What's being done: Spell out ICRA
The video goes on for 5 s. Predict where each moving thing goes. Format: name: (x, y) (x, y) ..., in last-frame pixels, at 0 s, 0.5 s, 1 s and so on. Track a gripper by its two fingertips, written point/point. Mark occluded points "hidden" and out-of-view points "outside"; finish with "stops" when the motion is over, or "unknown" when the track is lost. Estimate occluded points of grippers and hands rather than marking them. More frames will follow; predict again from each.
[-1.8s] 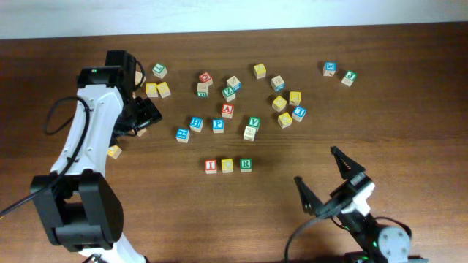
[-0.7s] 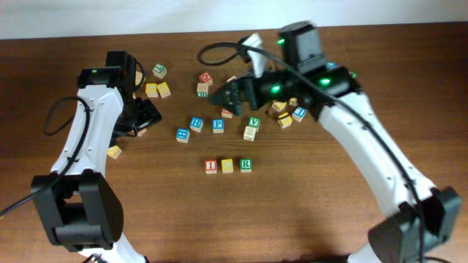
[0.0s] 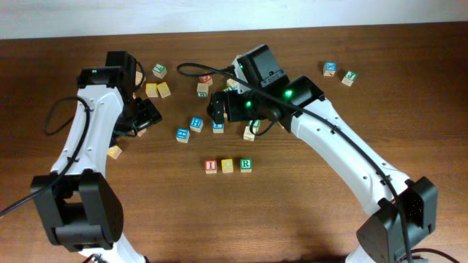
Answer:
robot's right gripper: (209, 112)/(241, 108) (210, 93)/(241, 94) (215, 97)/(244, 101) (213, 94)/(242, 97) (213, 105)/(237, 109) (221, 107)/(236, 110) (223, 108)/(234, 109) (228, 101)/(236, 101) (298, 125)/(309, 125) (273, 147)/(281, 146) (259, 157)/(267, 156)

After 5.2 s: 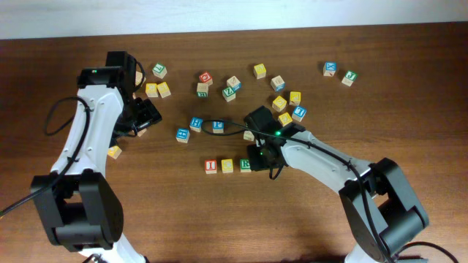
red letter I block: (211, 167) (211, 167) (211, 167) (211, 167) (211, 167) (211, 167) (211, 167) (211, 167) (214, 167) (220, 167) (224, 167)
robot's left gripper: (118, 143)/(151, 126) (118, 143)/(151, 126) (118, 143)/(151, 126) (118, 143)/(151, 126) (118, 144)/(151, 126) (118, 143)/(151, 125) (175, 146)/(209, 139) (188, 168)/(188, 168) (205, 167)/(205, 167) (213, 168)/(213, 168) (219, 171)/(219, 171)
robot's right gripper: (256, 162)/(264, 161) (256, 164)/(264, 163) (254, 164)/(265, 163) (257, 149)/(270, 148) (333, 132)/(354, 137) (336, 134)/(377, 144) (326, 131)/(365, 141) (313, 150)/(313, 150) (285, 159)/(285, 159) (269, 160)/(269, 160) (266, 164)/(266, 164)

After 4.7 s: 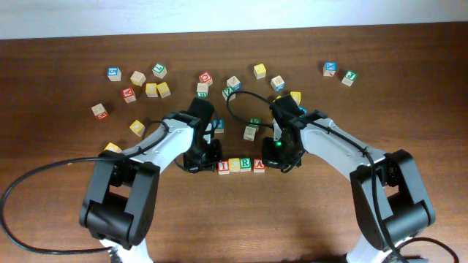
robot's left gripper: (215, 169)/(215, 169) (220, 170)/(220, 170) (220, 171)/(220, 171) (216, 174)/(216, 174) (214, 175)/(214, 175) (198, 177)/(198, 177) (225, 189)/(225, 189) (222, 181)/(222, 181) (174, 160)/(174, 160) (155, 169)/(155, 169) (154, 169)/(155, 169)
robot's right gripper: (266, 165)/(267, 165) (267, 166)/(267, 166) (267, 164)/(267, 164) (265, 164)/(265, 164) (262, 165)/(262, 165) (267, 167)/(269, 167) (286, 163)/(288, 163) (286, 163)/(288, 163) (279, 193)/(279, 193) (261, 181)/(261, 181) (256, 180)/(256, 180)

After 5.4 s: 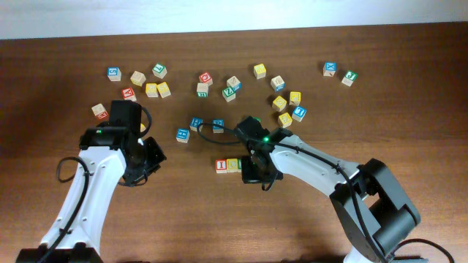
robot's left gripper: (154, 169)/(155, 169) (154, 169)/(155, 169) (154, 169)/(155, 169) (165, 177)/(165, 177) (204, 170)/(204, 170) (210, 169)/(210, 169) (210, 169)/(210, 169) (204, 173)/(204, 173) (151, 177)/(184, 165) (111, 228)/(150, 212) (110, 252)/(150, 234)
robot's right gripper: (255, 178)/(255, 178) (254, 177)/(254, 177) (254, 175)/(254, 175) (262, 181)/(262, 181) (271, 156)/(271, 156) (260, 165)/(260, 165) (258, 167)/(258, 167) (265, 167)/(265, 167) (308, 178)/(349, 180) (334, 214)/(375, 213) (350, 204)/(392, 210)

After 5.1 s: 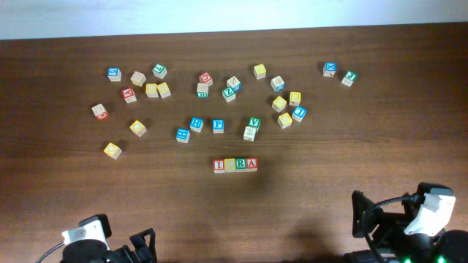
robot's left gripper: (110, 252)/(150, 234) (110, 252)/(150, 234) (110, 252)/(150, 234) (110, 252)/(150, 234) (110, 252)/(150, 234) (110, 252)/(150, 234) outside/(149, 245) (85, 205)/(129, 192) (82, 182)/(130, 174) (92, 173)/(136, 165) (105, 172)/(144, 164)
robot's right gripper: (354, 194)/(396, 199) (321, 165)/(357, 158) (320, 158)/(355, 151) (322, 160)/(359, 155) (325, 159)/(363, 155) stops

